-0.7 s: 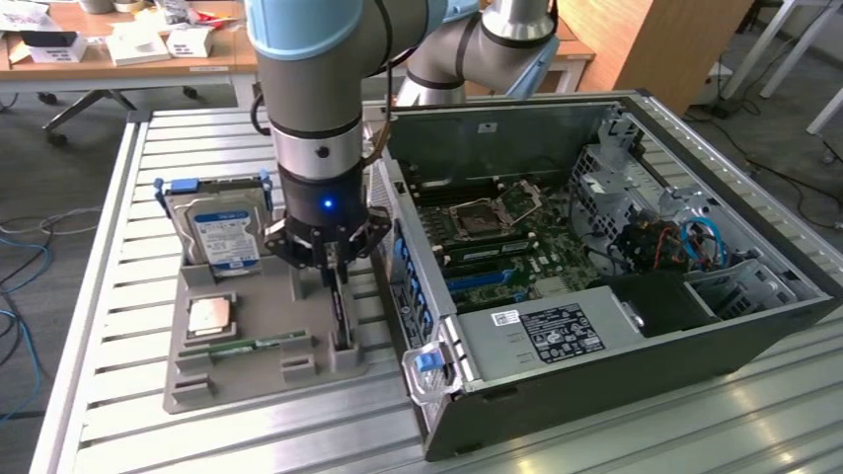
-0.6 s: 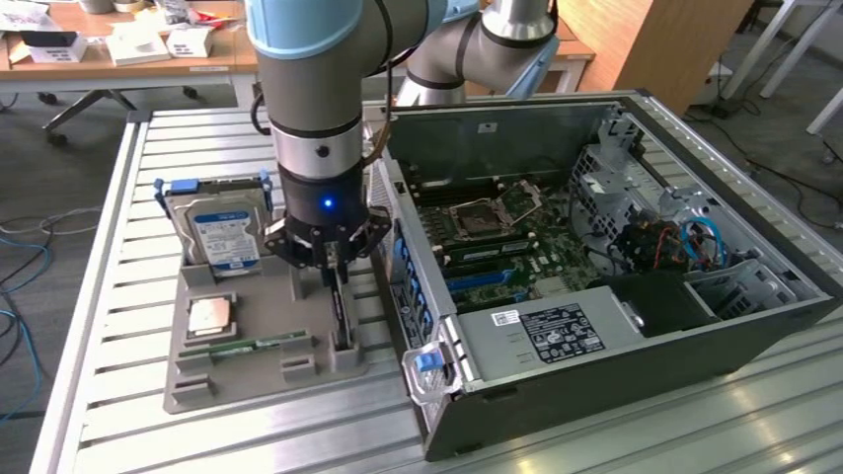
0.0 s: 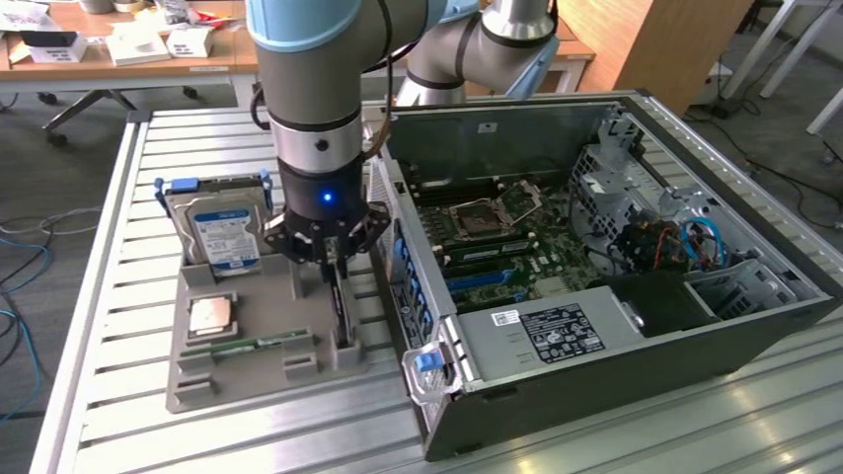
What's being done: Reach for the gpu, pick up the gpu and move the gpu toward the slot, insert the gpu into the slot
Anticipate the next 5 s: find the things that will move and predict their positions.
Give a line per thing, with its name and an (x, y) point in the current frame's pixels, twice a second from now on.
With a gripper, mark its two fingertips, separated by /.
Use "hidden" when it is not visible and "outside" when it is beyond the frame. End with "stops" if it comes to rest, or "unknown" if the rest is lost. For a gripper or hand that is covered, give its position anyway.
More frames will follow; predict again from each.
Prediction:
black graphics card: (337, 294) (337, 291) (337, 287) (337, 281) (336, 275) (336, 266) (335, 260) (335, 254) (334, 248) (334, 241) (333, 234)
gripper: (342, 274)/(328, 277) (342, 272)/(328, 275) (341, 269)/(328, 272) (341, 264)/(327, 267) (341, 258)/(327, 261) (340, 252)/(326, 254) (340, 245)/(325, 247) (340, 239)/(325, 241) (340, 233)/(324, 236) (339, 227)/(324, 229) (339, 221)/(323, 223)

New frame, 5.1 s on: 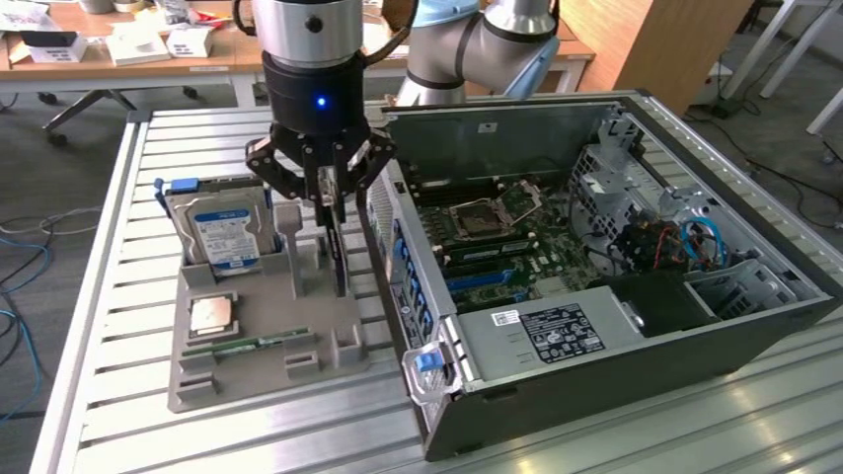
black graphics card: (333, 233) (333, 223) (332, 212) (331, 202) (331, 192) (330, 179) (329, 170) (335, 170) (344, 170) (369, 170) (394, 170)
gripper: (339, 220)/(323, 222) (338, 213)/(323, 216) (338, 204)/(322, 206) (337, 193)/(321, 195) (337, 180)/(320, 182) (336, 168)/(319, 170) (336, 160)/(318, 162) (336, 160)/(318, 162) (348, 160)/(330, 162) (373, 158)/(355, 160) (396, 156)/(379, 158)

